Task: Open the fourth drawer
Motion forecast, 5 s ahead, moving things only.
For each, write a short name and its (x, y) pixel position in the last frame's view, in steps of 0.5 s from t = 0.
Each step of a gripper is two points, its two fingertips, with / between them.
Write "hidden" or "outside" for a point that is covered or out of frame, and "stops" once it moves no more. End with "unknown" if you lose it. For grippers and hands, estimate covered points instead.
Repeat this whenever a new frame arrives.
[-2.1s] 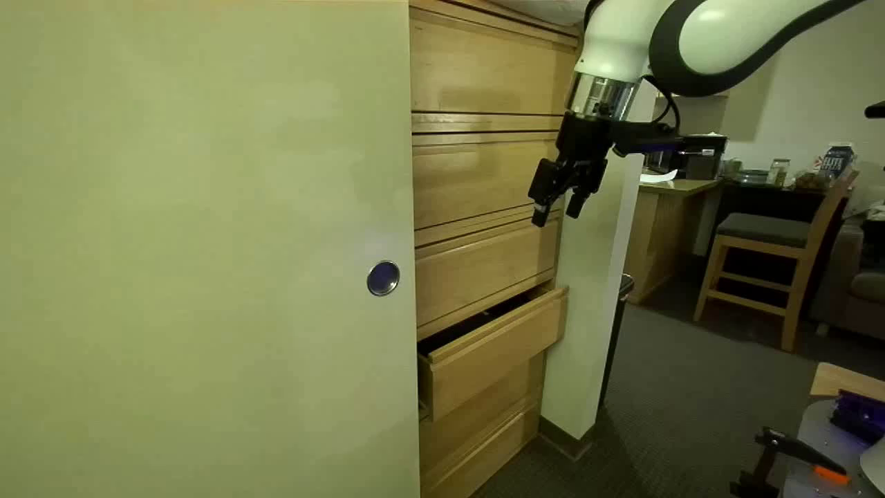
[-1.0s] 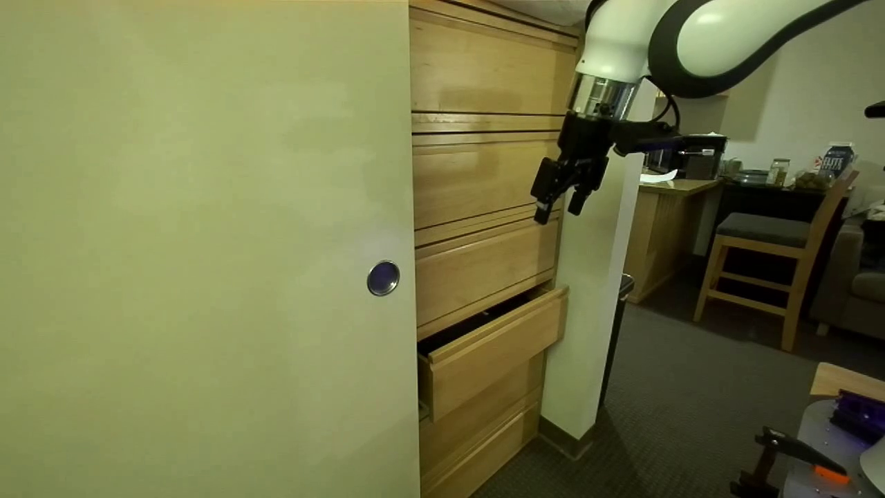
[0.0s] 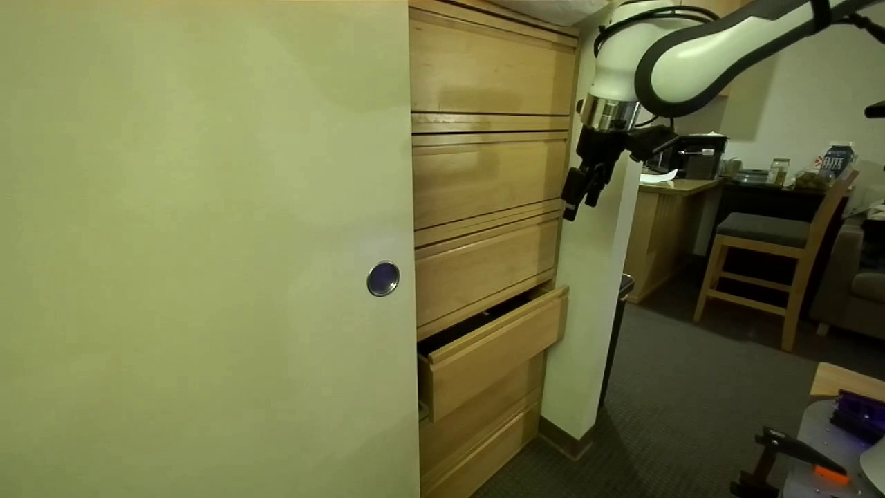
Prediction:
gripper: (590, 205)/(569, 218) (583, 207)/(567, 223) (573, 208)/(560, 224) (567, 216)/(552, 231) (566, 216)/(551, 231) (566, 216)/(551, 232) (565, 237)/(554, 254) (561, 256)/(557, 275) (553, 271)/(553, 291) (533, 280)/(535, 299) (514, 294)/(520, 311)

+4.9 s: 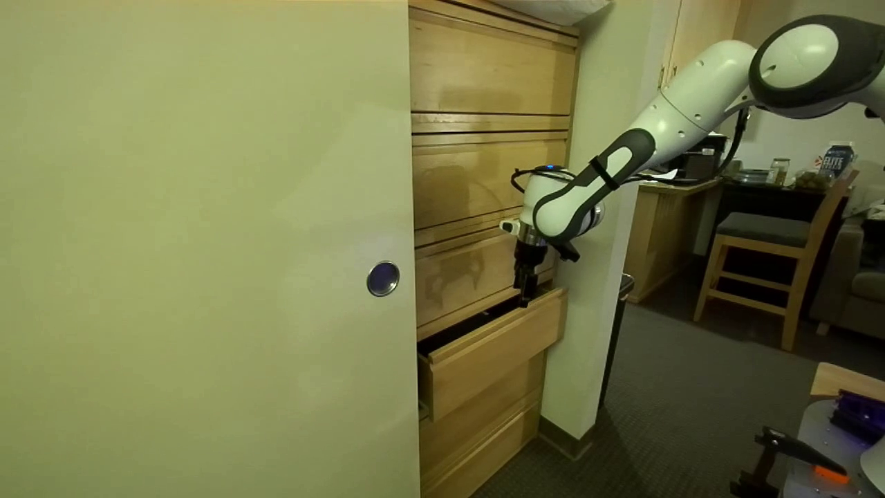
gripper: (518, 288)/(522, 306) (507, 310)/(516, 328) (502, 317)/(514, 335) (501, 317)/(513, 335) (501, 317)/(513, 335) (501, 317)/(513, 335) (501, 317)/(513, 335) (501, 317)/(513, 335) (499, 319)/(514, 338) (494, 315)/(510, 334) (488, 318)/(505, 337)

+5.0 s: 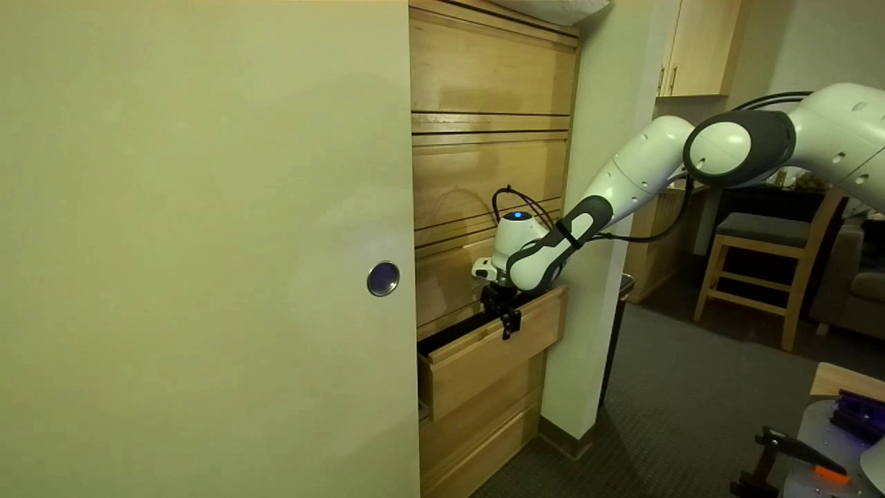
light wooden drawer: (489, 346) (490, 346) (491, 347) (494, 349) (497, 352) (504, 357) (509, 361) (510, 362) stops
gripper: (488, 318)/(505, 337) (486, 322)/(504, 341) (483, 335)/(501, 351) (484, 342)/(502, 358) (488, 345)/(507, 361) (493, 352)/(515, 367) (494, 354)/(519, 369) (496, 350)/(521, 365) (496, 354)/(522, 369) (503, 356)/(530, 371) (505, 366)/(534, 379)

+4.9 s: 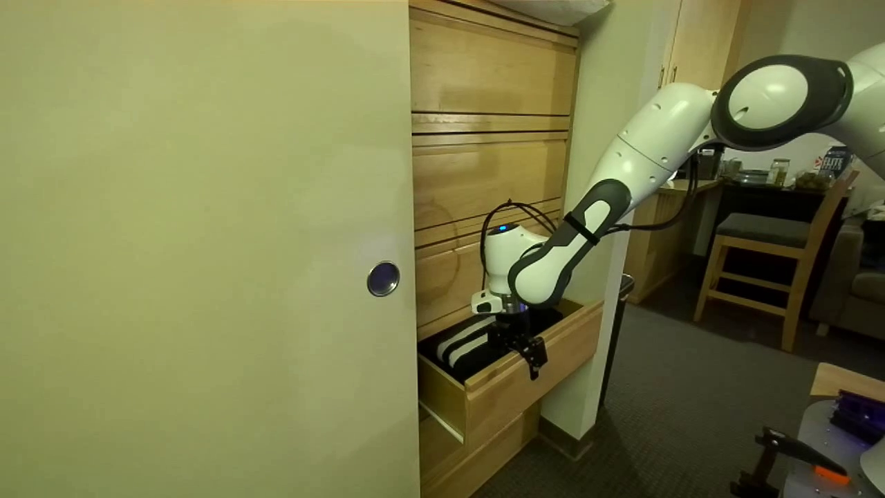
light wooden drawer: (513, 365) (522, 374) (527, 380) (531, 383) (535, 387) (538, 390) (541, 393) stops
gripper: (505, 363)/(533, 376) (515, 387)/(547, 399) (528, 397)/(562, 407) (536, 402)/(572, 411) (546, 409)/(583, 417) (554, 416)/(593, 423) (559, 419)/(599, 427) (567, 426)/(608, 432) stops

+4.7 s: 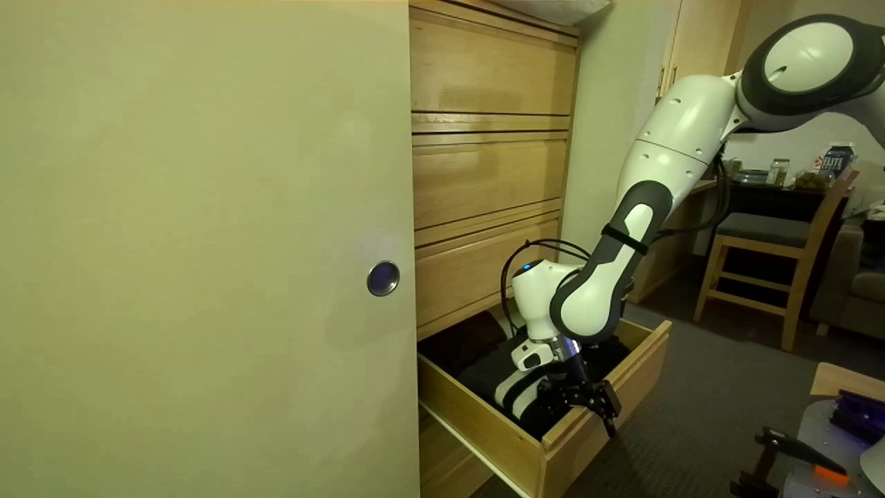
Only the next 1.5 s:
gripper: (569, 428)/(610, 433) (567, 425)/(608, 430) (554, 385)/(592, 393) (540, 348)/(577, 357)

